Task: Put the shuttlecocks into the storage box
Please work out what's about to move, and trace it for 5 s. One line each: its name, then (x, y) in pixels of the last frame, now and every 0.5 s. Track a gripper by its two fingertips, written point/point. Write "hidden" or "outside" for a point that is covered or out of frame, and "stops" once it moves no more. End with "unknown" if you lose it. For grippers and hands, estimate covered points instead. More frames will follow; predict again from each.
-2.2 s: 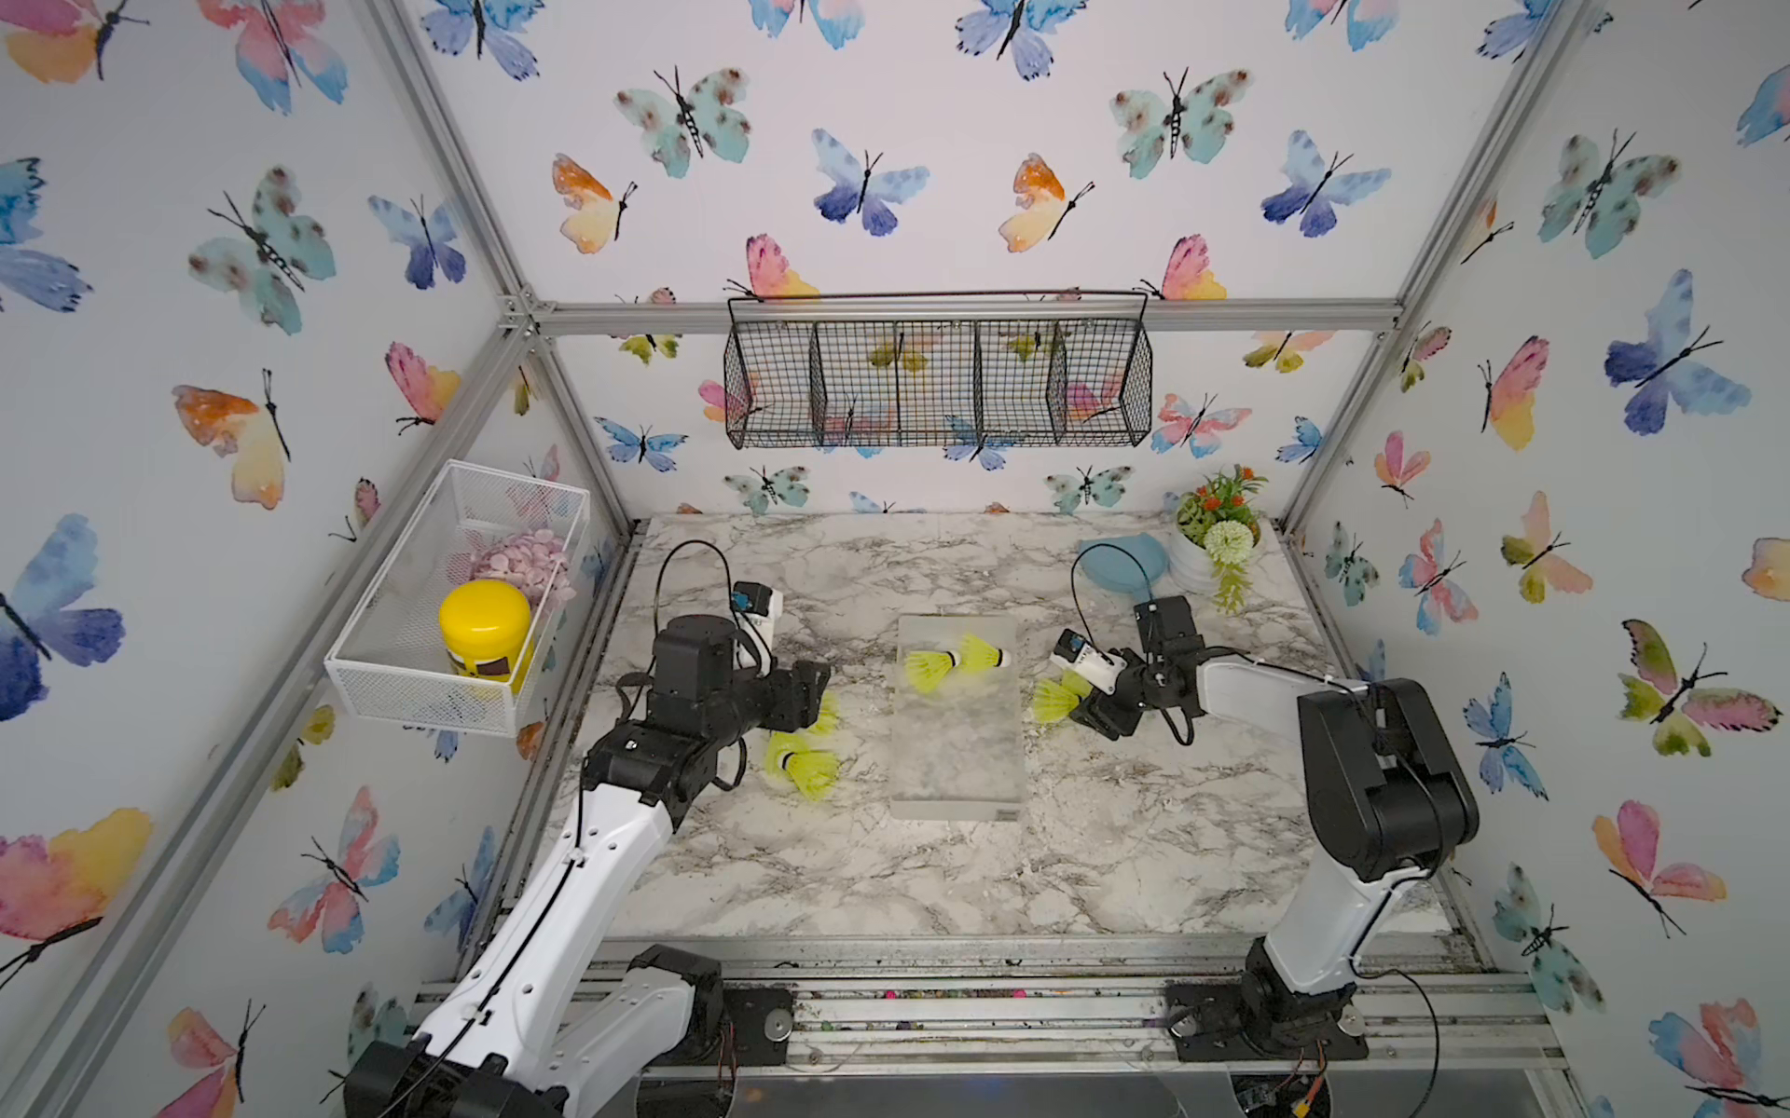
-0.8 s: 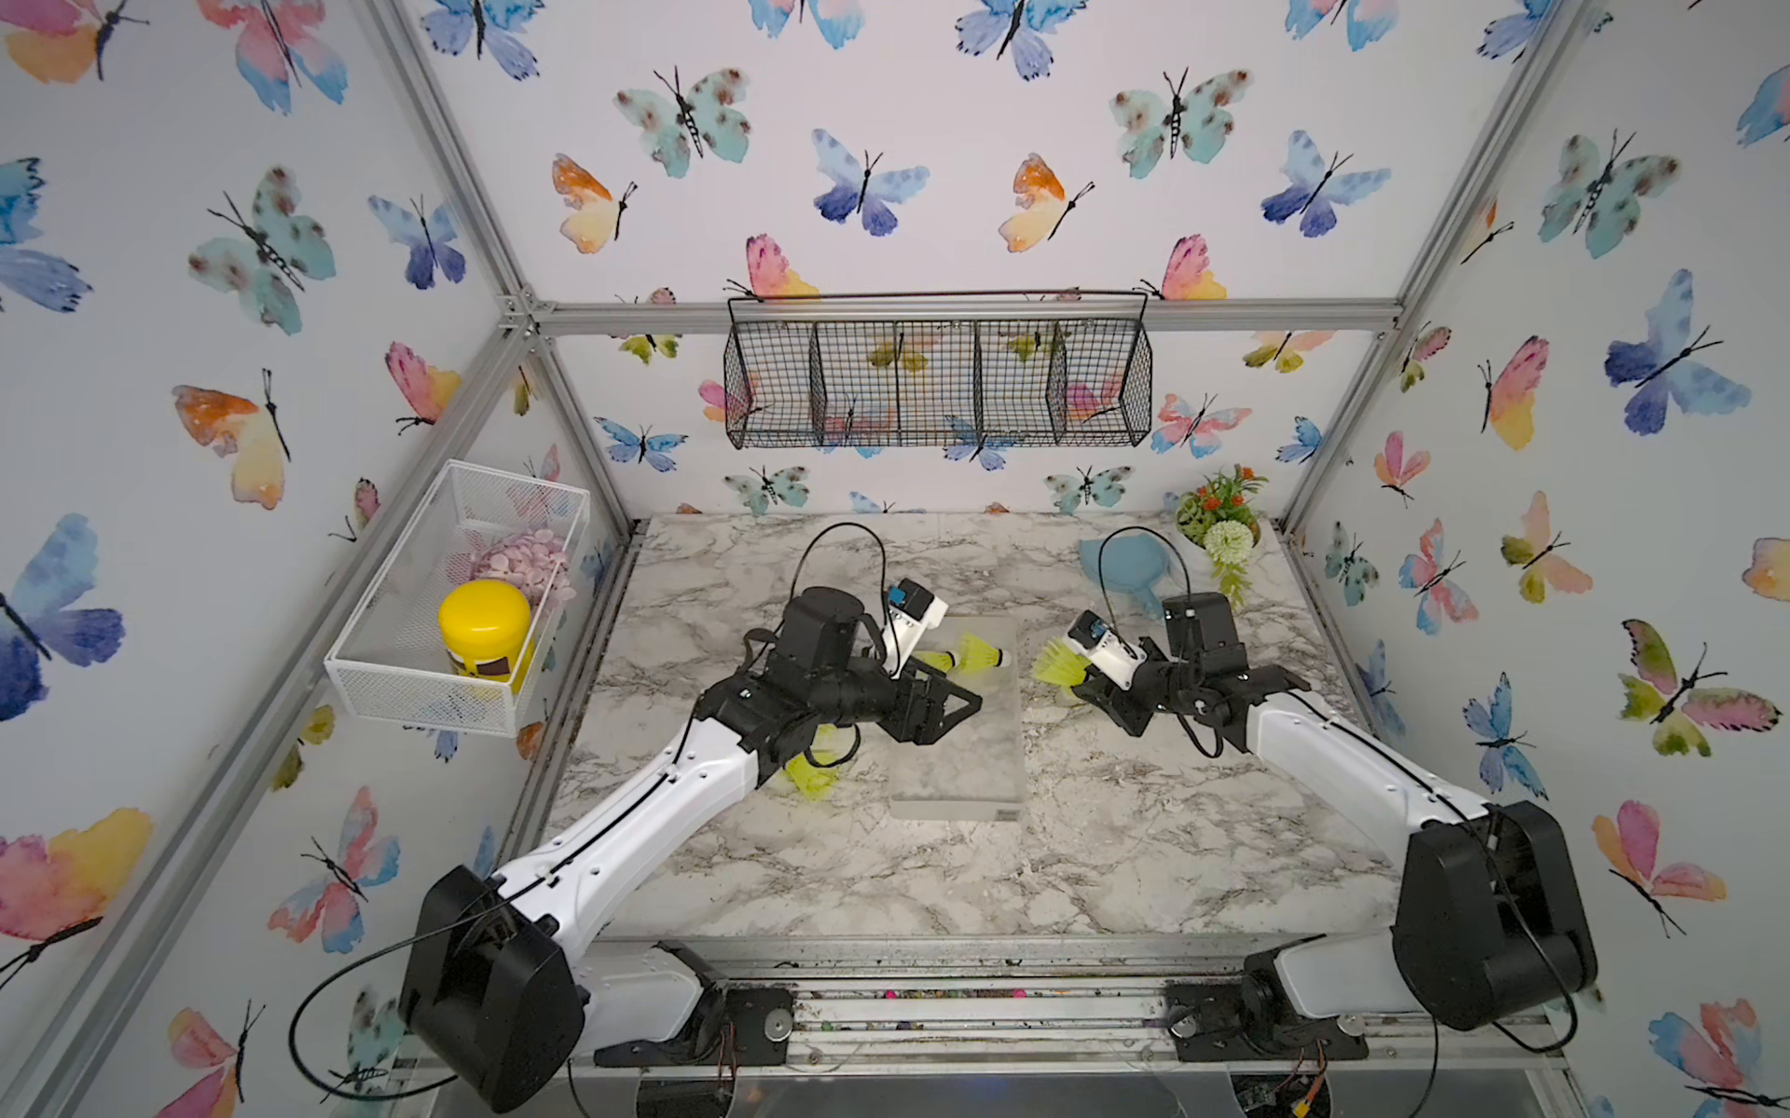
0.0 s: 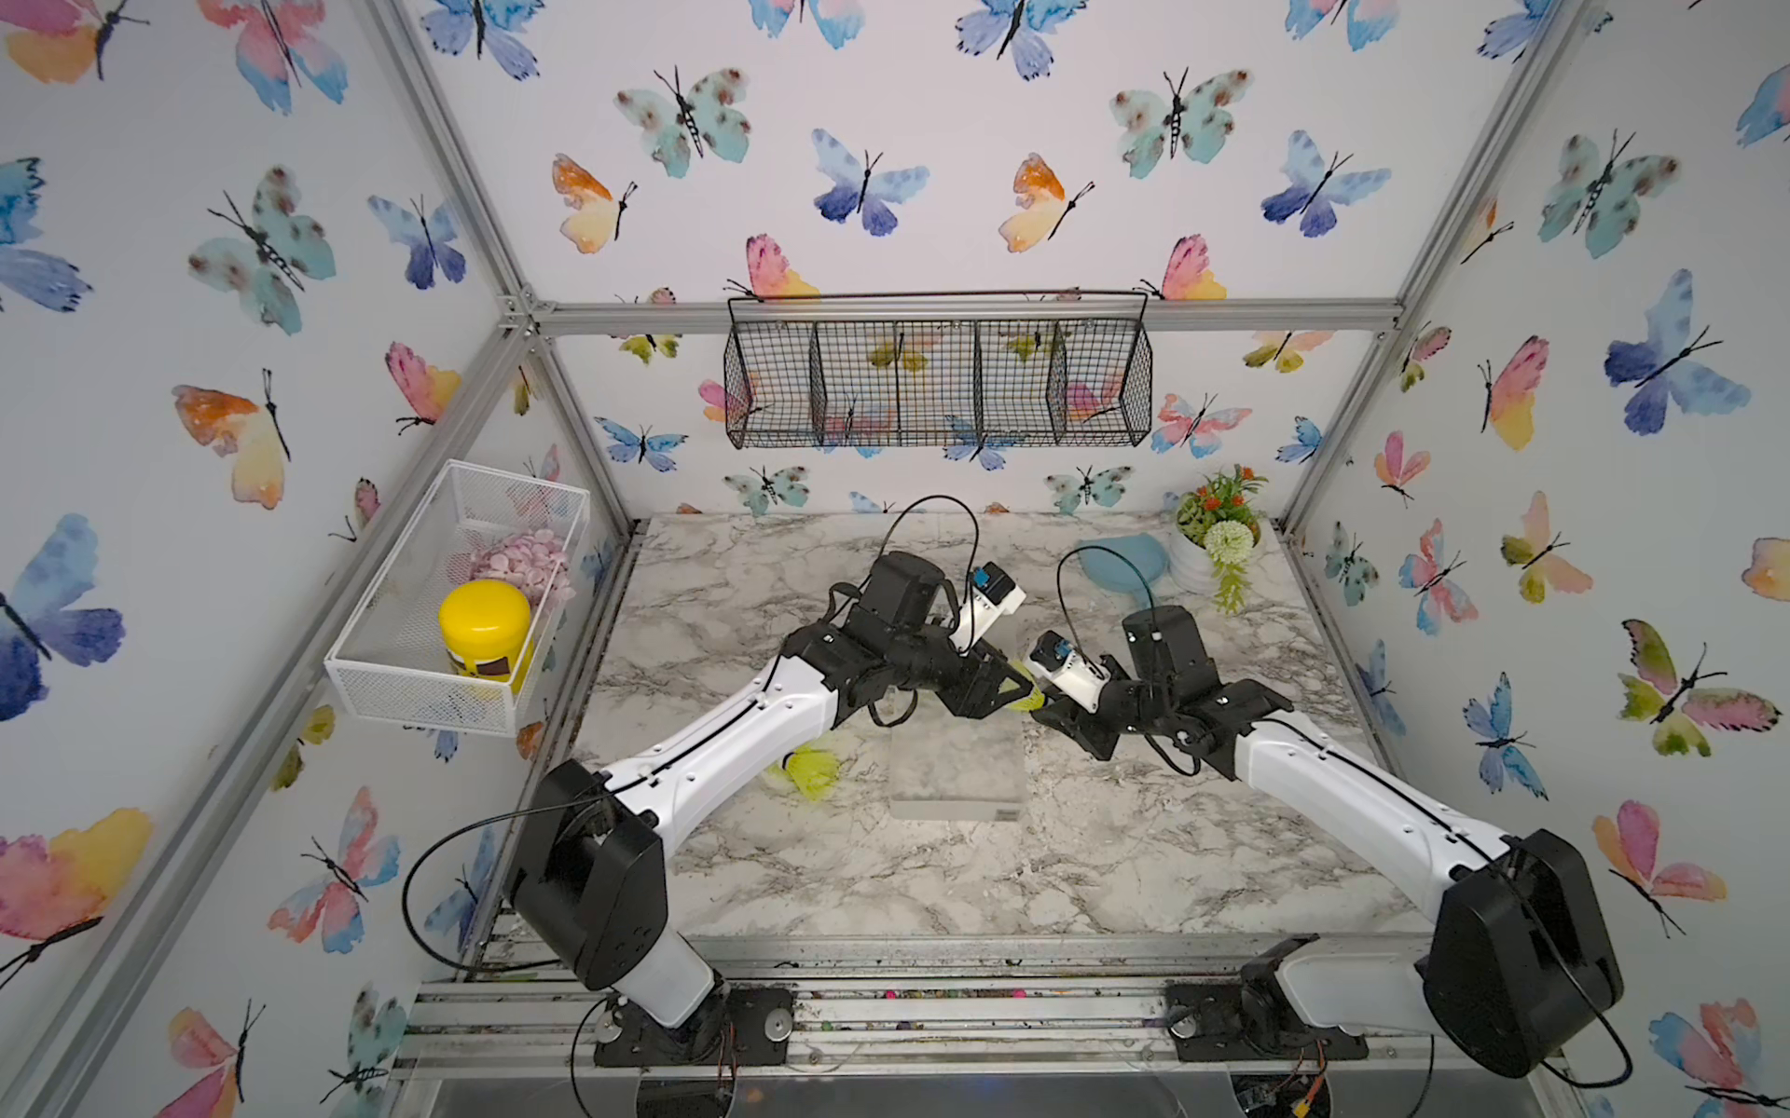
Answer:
yellow shuttlecock: (1029, 690) (1026, 690) (1020, 691) (992, 694) stops
left gripper: (1032, 682)/(1015, 699) (1026, 688)/(1016, 699) (1018, 691)/(1012, 699) (995, 693)/(989, 702) (991, 693)/(986, 702) (987, 693)/(983, 702) (985, 692)/(982, 701) (986, 690)/(983, 699) (987, 688)/(984, 697) (990, 682)/(984, 702) (988, 672)/(981, 699)

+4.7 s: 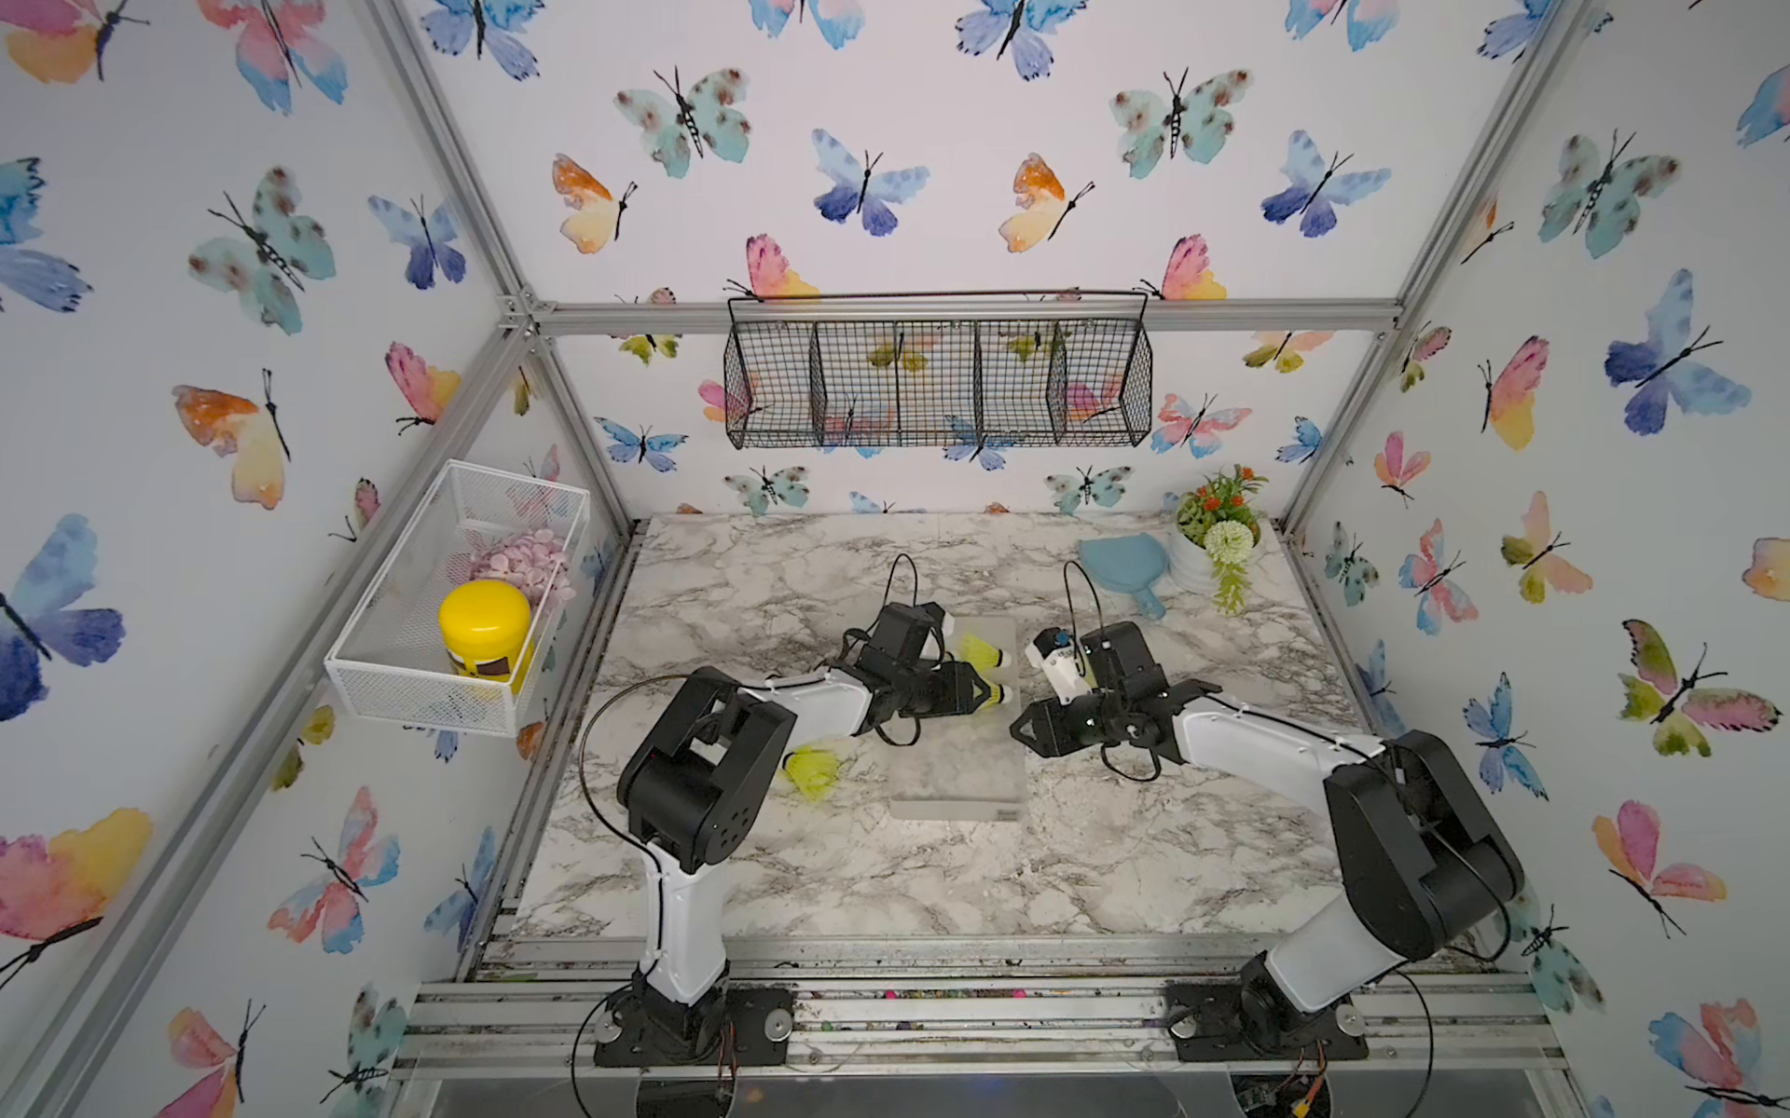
yellow shuttlecock: (1077, 676) hidden hidden (1077, 677) (1080, 678) (1082, 679) (1100, 703) (1105, 740) (1110, 757) (1108, 755) (1094, 757)
left gripper: (990, 679)/(984, 704) (987, 668)/(979, 696) (910, 652)/(900, 682) (846, 642)/(835, 674) (837, 654)/(827, 689) (828, 665)/(819, 704) stops
right gripper: (1010, 732)/(1029, 710) (1024, 713)/(1038, 693) (1058, 682)/(1069, 662) (1083, 657)/(1091, 637) (1073, 657)/(1080, 634) (1063, 657)/(1068, 632) (1079, 682)/(1085, 655) (1085, 704)/(1095, 678) (1091, 729)/(1102, 704) (1133, 749)/(1138, 715) (1113, 760)/(1124, 729)

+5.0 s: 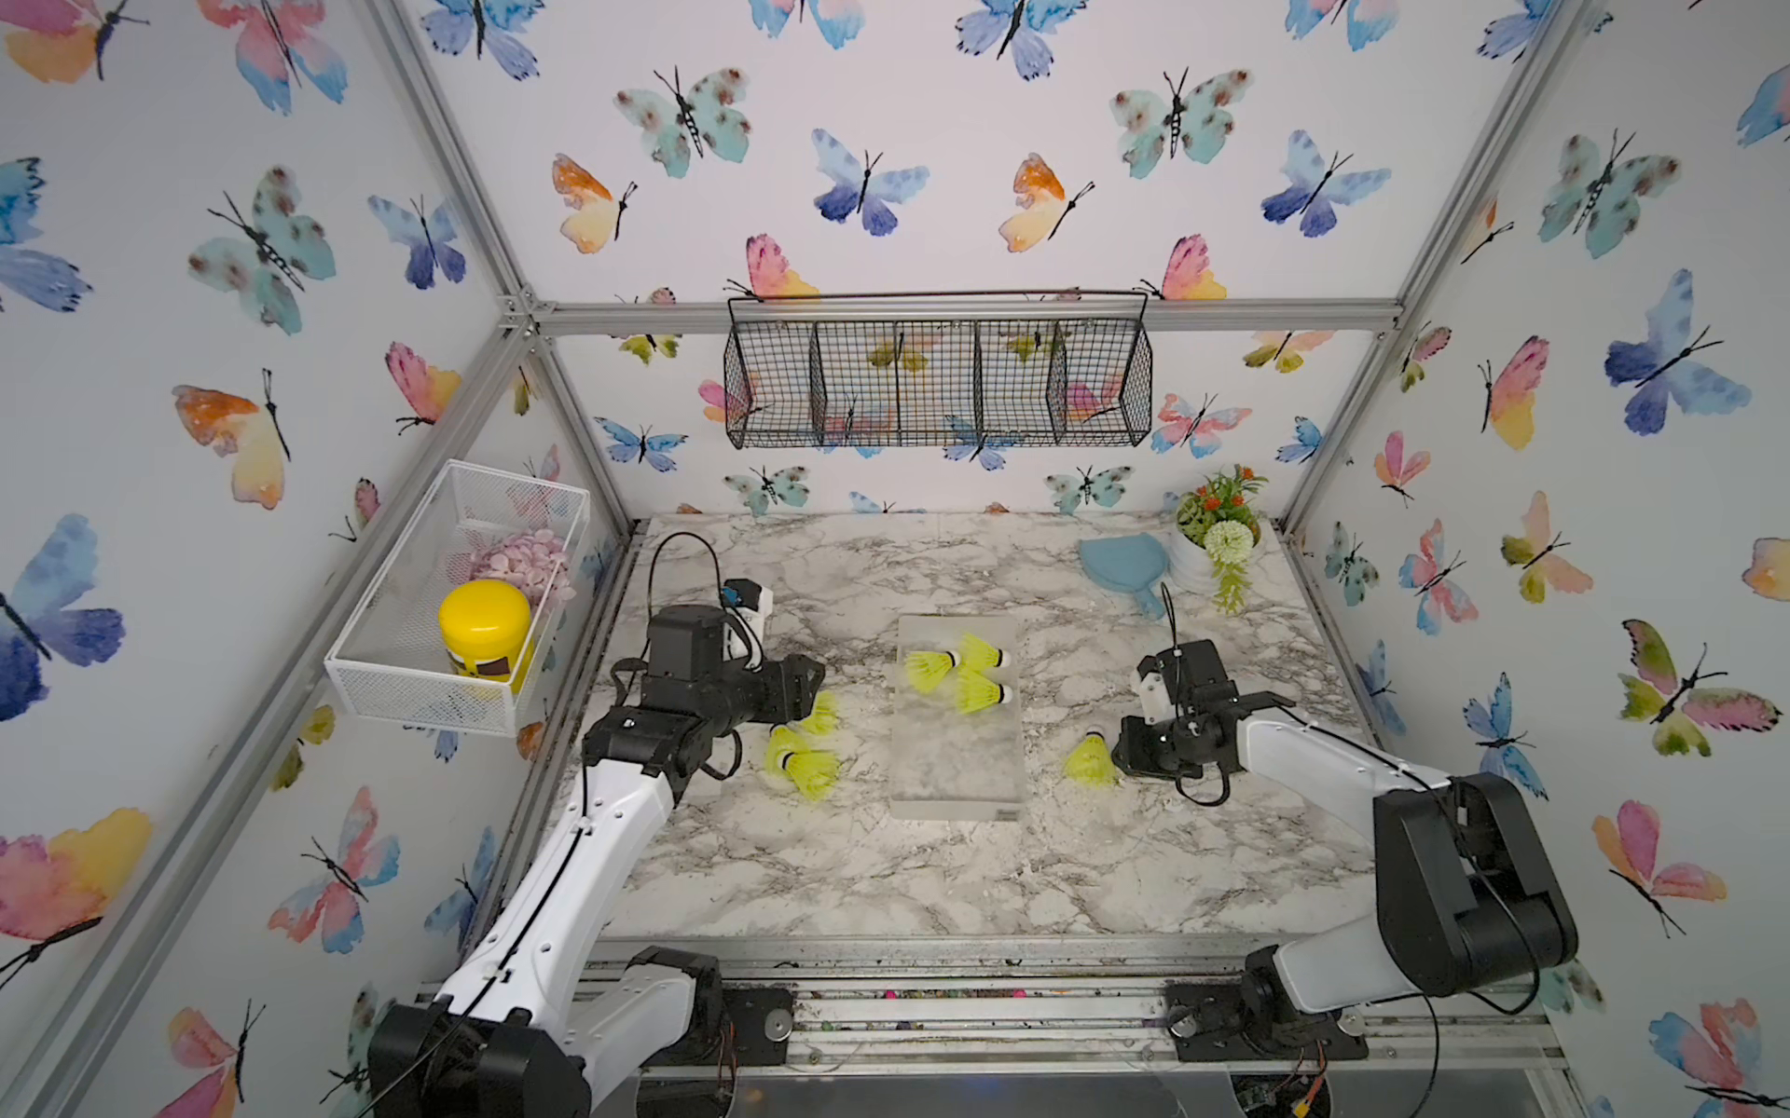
yellow shuttlecock: (1094, 757) (1070, 743) (1068, 743) (1068, 745) (1065, 739) (1061, 728) (1063, 708) (1047, 698) (1006, 704) (996, 713) (994, 714)
left gripper: (825, 662)/(814, 699) (825, 662)/(814, 699) (823, 660)/(812, 697) (819, 658)/(808, 694) (815, 655)/(804, 692) (815, 654)/(804, 690) (836, 665)/(823, 694) (896, 688)/(879, 708) (975, 711)/(958, 728) (995, 711)/(980, 728) (996, 712)/(986, 724)
right gripper: (1113, 760)/(1124, 729) (1078, 751)/(1092, 727) (1082, 747)/(1096, 727) (1085, 752)/(1099, 730) (1078, 750)/(1092, 729) (1070, 742)/(1081, 727) (1068, 726)/(1077, 715) (1050, 722)/(1058, 711) (1011, 731)/(1020, 720) (1000, 741)/(1008, 730) (997, 742)/(1010, 727)

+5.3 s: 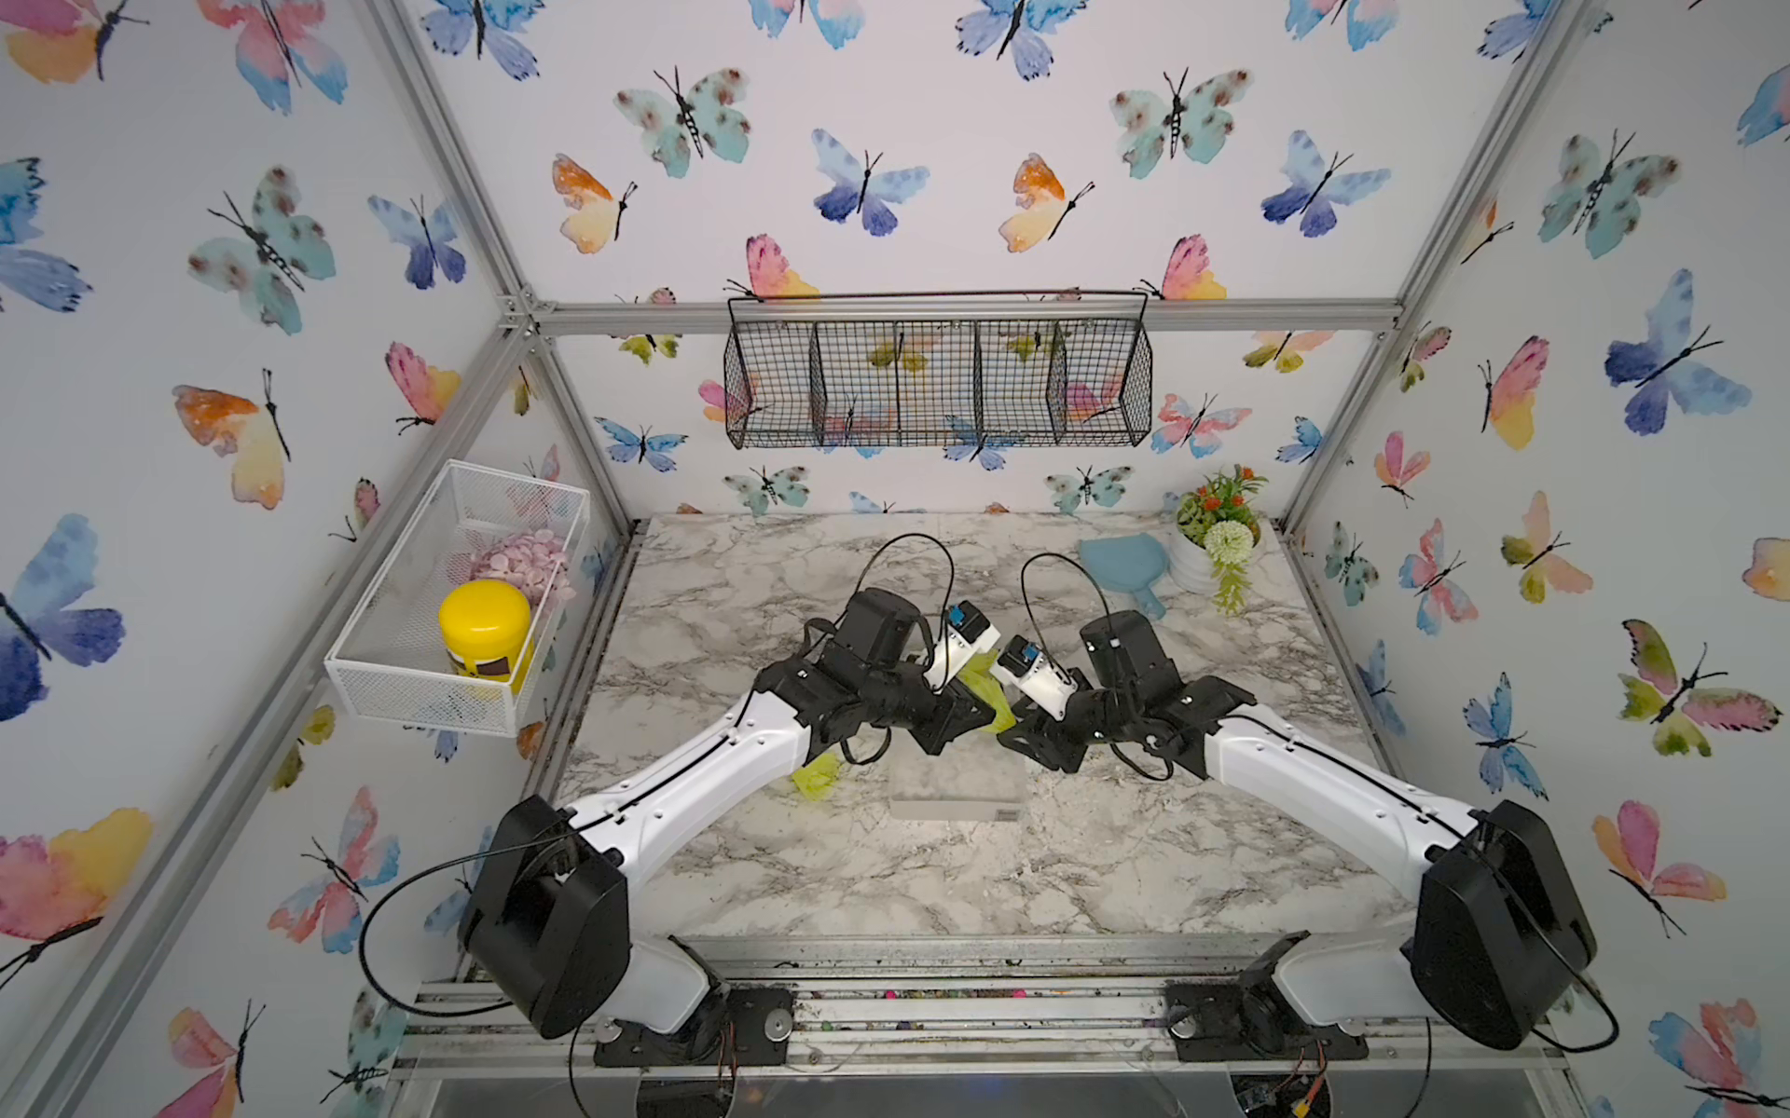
yellow shuttlecock: (993, 713) (966, 713) (938, 713) (928, 708) (932, 698) stops
left gripper: (996, 713)/(990, 721) (970, 707)/(965, 717) (944, 701)/(940, 712) (933, 696)/(930, 707) (936, 688)/(933, 699) (937, 683)/(934, 695) (937, 680)/(933, 693) (937, 677)/(932, 691) (943, 670)/(933, 695) (935, 660)/(926, 690) (887, 655)/(882, 691)
right gripper: (996, 741)/(1012, 724) (1013, 725)/(1034, 710) (1030, 709)/(1056, 697) (1037, 702)/(1065, 690) (1035, 702)/(1063, 690) (1034, 703)/(1062, 692) (1033, 705)/(1061, 694) (1032, 707)/(1060, 696) (1032, 707)/(1060, 696) (1034, 707)/(1062, 696) (1053, 703)/(1081, 692)

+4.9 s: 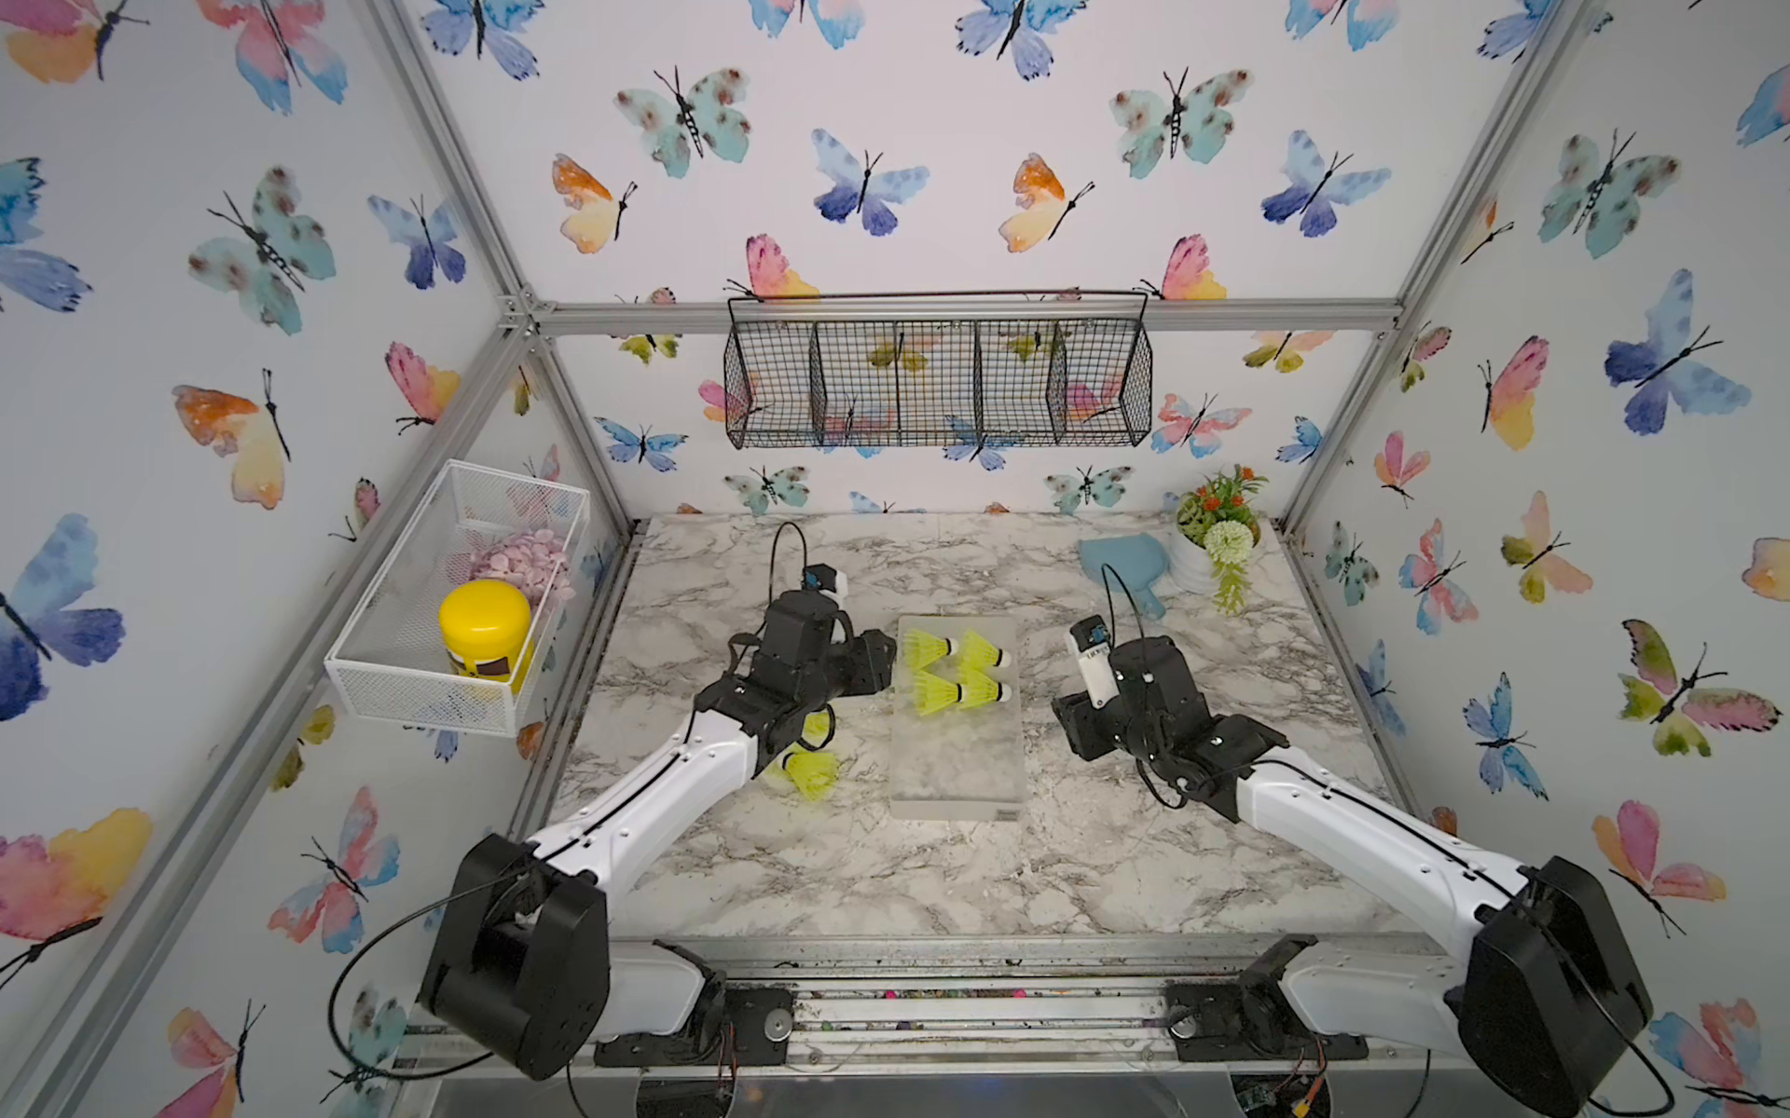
yellow shuttlecock: hidden hidden hidden hidden hidden (826, 704) (895, 681) (977, 689) (990, 695) (990, 689) (993, 681)
left gripper: (898, 643)/(889, 679) (845, 703)/(852, 739) (799, 756)/(818, 790) (795, 766)/(810, 782) (798, 750)/(810, 760) (814, 721)/(821, 729) (881, 686)/(878, 697) (962, 692)/(959, 700) (975, 697)/(971, 707) (983, 689)/(973, 707) (998, 693)/(984, 714)
right gripper: (1052, 704)/(1080, 693) (1061, 700)/(1089, 689) (1068, 696)/(1096, 685) (1068, 696)/(1096, 685) (1067, 697)/(1095, 686) (1058, 704)/(1086, 690) (1022, 716)/(1053, 690) (1006, 685)/(1033, 656) (1012, 698)/(1015, 654) (1010, 696)/(1011, 668) (1011, 695)/(1013, 674)

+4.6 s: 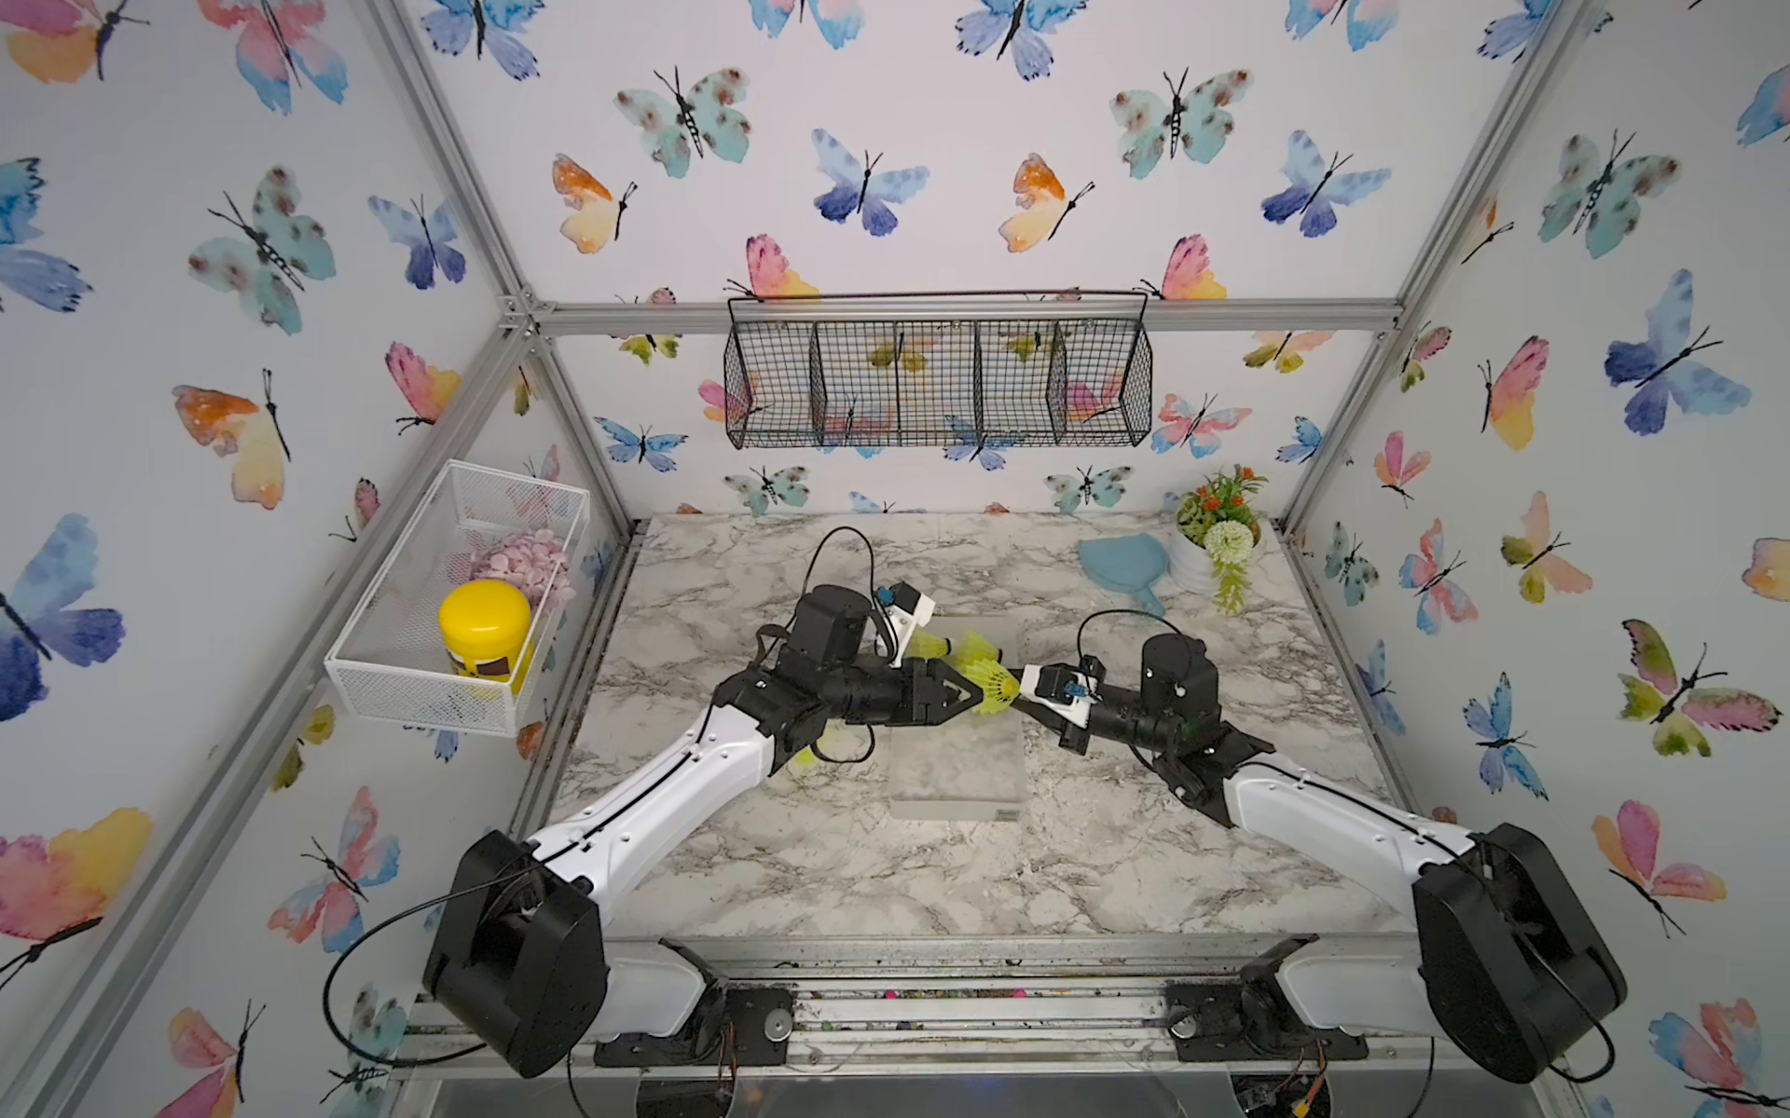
yellow shuttlecock: (990, 688) (994, 679) (998, 675) (988, 683) (954, 699) (966, 719) (979, 739) stops
left gripper: (984, 688)/(973, 707) (1002, 695)/(987, 716) (1008, 697)/(995, 714) (990, 693)/(983, 705) (962, 693)/(957, 707) (975, 712)/(971, 724) (988, 731)/(985, 740) (992, 733)/(990, 741) (990, 723)/(985, 736) (998, 717)/(987, 737) (983, 709)/(972, 733)
right gripper: (1010, 696)/(1010, 671) (1011, 694)/(1013, 674) (1010, 695)/(1015, 676) (1013, 697)/(1026, 673) (1029, 693)/(1054, 665) (1043, 688)/(1071, 661) (1057, 683)/(1088, 658) stops

